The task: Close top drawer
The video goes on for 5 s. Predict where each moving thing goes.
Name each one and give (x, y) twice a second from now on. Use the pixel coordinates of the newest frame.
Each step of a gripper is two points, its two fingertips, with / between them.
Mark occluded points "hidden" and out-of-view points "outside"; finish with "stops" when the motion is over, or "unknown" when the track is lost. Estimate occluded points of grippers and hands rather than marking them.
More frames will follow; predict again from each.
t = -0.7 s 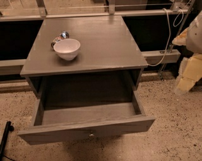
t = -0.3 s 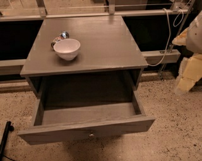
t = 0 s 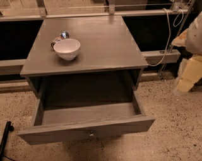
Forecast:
gray wooden drawer with metal knob: (88, 108) (88, 108) (88, 108) (88, 108) (88, 108) (88, 108) (88, 108) (88, 106) (87, 104) (87, 103) (87, 99)
robot gripper with yellow fingers: (172, 43)/(176, 93) (150, 77)/(152, 116) (143, 97)/(144, 117) (142, 114)/(142, 118) (137, 134)/(137, 137) (128, 140)/(129, 143) (114, 135)/(114, 139) (111, 134)/(111, 137) (110, 130)/(111, 133) (110, 126)/(111, 129) (109, 119)/(110, 122)

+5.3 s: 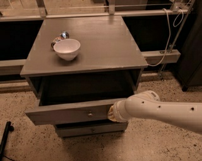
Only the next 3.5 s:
gray wooden drawer with metal knob: (87, 96) (86, 92) (86, 90) (86, 88) (86, 87) (86, 85) stops
robot gripper with yellow fingers: (108, 114)/(109, 117) (108, 110)/(109, 113) (108, 106)/(109, 109) (108, 104)/(109, 107) (107, 100)/(108, 103) (106, 96)/(107, 100) (106, 97)/(106, 100) (105, 98)/(106, 101)

